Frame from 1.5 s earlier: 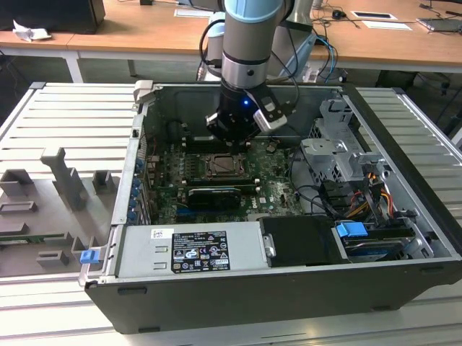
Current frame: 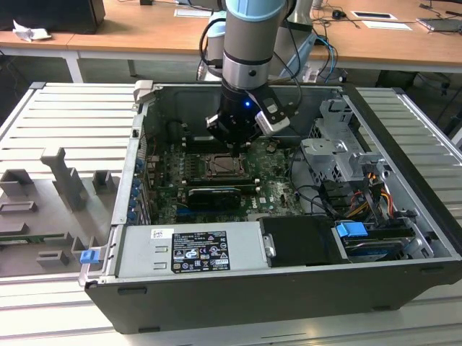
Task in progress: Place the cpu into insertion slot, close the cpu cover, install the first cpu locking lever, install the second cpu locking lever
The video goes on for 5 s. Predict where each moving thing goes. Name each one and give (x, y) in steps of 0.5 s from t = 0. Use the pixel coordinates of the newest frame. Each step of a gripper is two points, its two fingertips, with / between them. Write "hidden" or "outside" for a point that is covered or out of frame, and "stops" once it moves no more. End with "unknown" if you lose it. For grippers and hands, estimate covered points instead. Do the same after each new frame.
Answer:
gripper: (235, 158)/(235, 158) (235, 160)/(235, 160) (236, 162)/(235, 162) (236, 161)/(236, 161) (236, 163)/(236, 163) (237, 164)/(236, 164) (237, 163)/(237, 163) (237, 166)/(236, 166) (236, 168)/(235, 168) (232, 170)/(231, 170) (231, 170)/(231, 170)

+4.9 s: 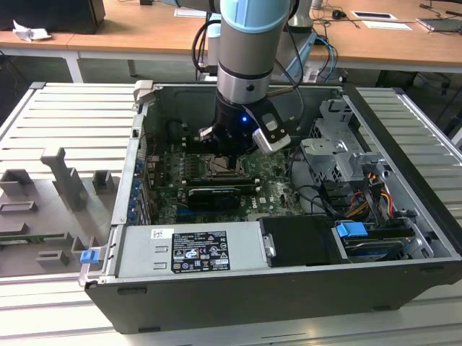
gripper: (231, 170)/(231, 170) (230, 170)/(230, 170) (228, 170)/(228, 170) (224, 170)/(223, 170) (221, 171)/(221, 171) (219, 171)/(219, 171) (217, 172)/(217, 172) (215, 172)/(215, 172) stops

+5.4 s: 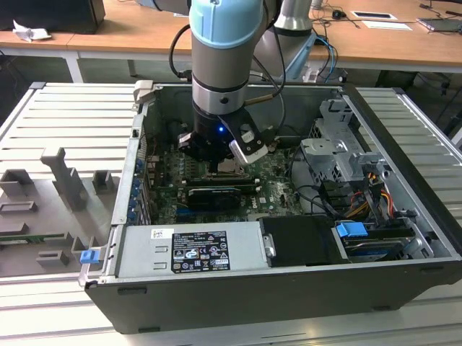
gripper: (214, 173)/(213, 173) (214, 175)/(214, 175) (214, 176)/(214, 176) (214, 176)/(214, 176) (214, 175)/(214, 176) (213, 177)/(213, 177) (212, 178)/(212, 178) (211, 178)/(211, 178) (210, 178)/(210, 178) (208, 179)/(207, 179) (207, 180)/(207, 180)

